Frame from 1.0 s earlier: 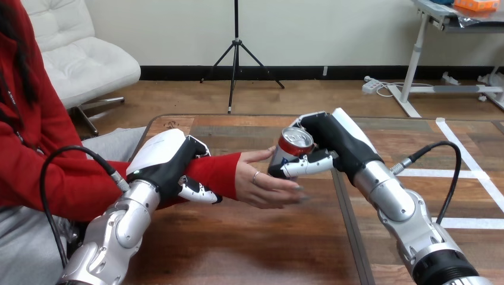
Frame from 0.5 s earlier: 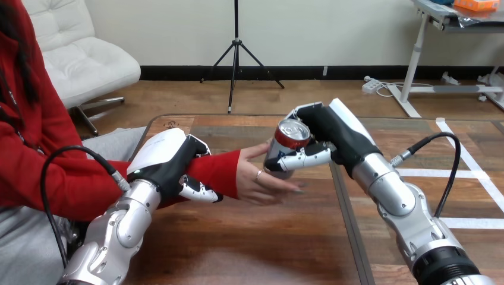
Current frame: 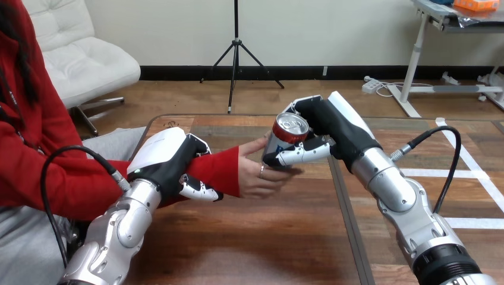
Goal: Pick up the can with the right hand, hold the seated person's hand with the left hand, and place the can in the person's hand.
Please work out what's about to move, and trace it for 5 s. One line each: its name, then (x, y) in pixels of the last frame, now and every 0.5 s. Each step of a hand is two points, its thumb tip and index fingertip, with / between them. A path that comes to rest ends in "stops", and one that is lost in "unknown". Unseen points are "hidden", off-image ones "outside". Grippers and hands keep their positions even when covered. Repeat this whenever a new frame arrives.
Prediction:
red and silver can: (284, 141) (283, 137) (283, 134) (283, 132) (283, 131) (284, 132) (285, 134) (289, 139) (291, 139) (289, 146) (269, 160)
left robot hand: (221, 197)/(210, 156) (223, 194)/(211, 154) (224, 192)/(212, 153) (224, 191)/(212, 151) (224, 190)/(212, 150) (224, 190)/(212, 150) (225, 191)/(212, 151) (229, 194)/(219, 150) (249, 173)/(230, 134) (277, 139)/(250, 95) (295, 106)/(265, 52)
right robot hand: (264, 159)/(280, 117) (263, 155)/(278, 112) (262, 152)/(277, 109) (261, 151)/(278, 107) (261, 150)/(279, 106) (262, 150)/(275, 110) (262, 150)/(269, 117) (259, 148)/(265, 117) (259, 131)/(267, 111) (261, 108)/(265, 98) (268, 73)/(259, 68)
person's hand: (272, 137)/(304, 171) (270, 134)/(297, 166) (268, 131)/(294, 162) (268, 129)/(295, 160) (268, 128)/(296, 158) (268, 129)/(295, 159) (269, 131)/(295, 160) (274, 135)/(297, 164) (275, 134)/(299, 159) (275, 137)/(292, 164) (261, 144)/(259, 180)

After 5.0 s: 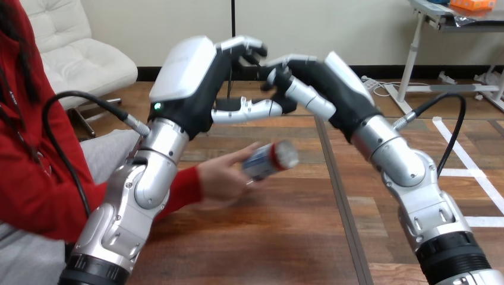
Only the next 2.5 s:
red and silver can: (269, 160) (206, 167) hidden hidden (150, 164) (153, 164)
left robot hand: (295, 106)/(265, 52) (295, 99)/(266, 41) (276, 104)/(249, 47) (244, 137)/(238, 82) (213, 167)/(222, 112) (185, 189)/(200, 137)
right robot hand: (268, 73)/(259, 68) (272, 64)/(254, 57) (280, 91)/(266, 70) (312, 117)/(291, 82) (345, 142)/(312, 99) (382, 167)/(330, 123)
person's hand: (261, 144)/(259, 180) (191, 157)/(217, 178) (135, 171)/(185, 177) (138, 168)/(171, 177) (141, 167)/(164, 177) (143, 167)/(167, 175)

